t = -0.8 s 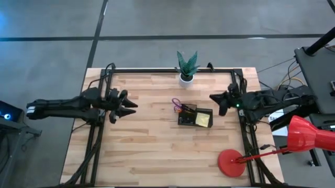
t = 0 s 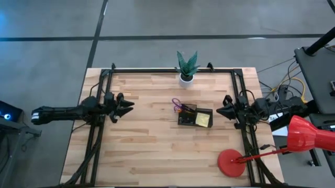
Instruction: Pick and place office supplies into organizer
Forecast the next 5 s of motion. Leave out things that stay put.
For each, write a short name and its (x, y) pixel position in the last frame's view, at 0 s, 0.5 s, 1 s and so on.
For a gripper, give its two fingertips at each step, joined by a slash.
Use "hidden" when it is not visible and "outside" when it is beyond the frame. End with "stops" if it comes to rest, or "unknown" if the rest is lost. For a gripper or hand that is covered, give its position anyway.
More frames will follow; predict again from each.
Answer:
robot's left gripper: (134, 104)/(133, 108) (134, 97)/(134, 100) (135, 97)/(136, 100) (134, 100)/(133, 103) (127, 104)/(125, 108) (130, 107)/(128, 111) (132, 113)/(130, 117) (132, 107)/(132, 113) stops
robot's right gripper: (216, 112)/(216, 111) (212, 104)/(212, 104) (210, 106)/(210, 106) (212, 109)/(212, 109) (213, 113)/(213, 113) stops

